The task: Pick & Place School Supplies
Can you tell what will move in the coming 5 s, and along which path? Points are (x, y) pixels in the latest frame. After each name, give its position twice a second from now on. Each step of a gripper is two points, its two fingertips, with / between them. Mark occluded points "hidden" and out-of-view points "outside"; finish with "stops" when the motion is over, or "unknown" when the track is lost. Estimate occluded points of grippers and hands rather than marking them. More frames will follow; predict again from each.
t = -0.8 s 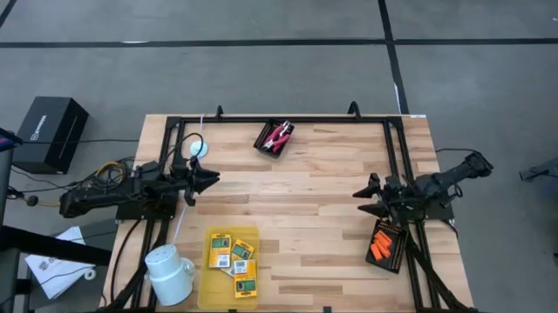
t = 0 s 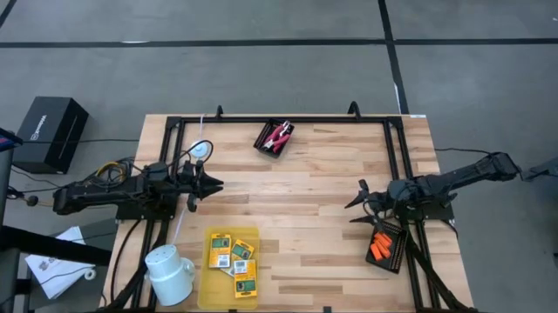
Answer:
robot's right gripper: (349, 221)/(345, 208) (355, 218)/(349, 205) (360, 218)/(353, 205) (366, 212)/(359, 198) (356, 210)/(351, 196) stops

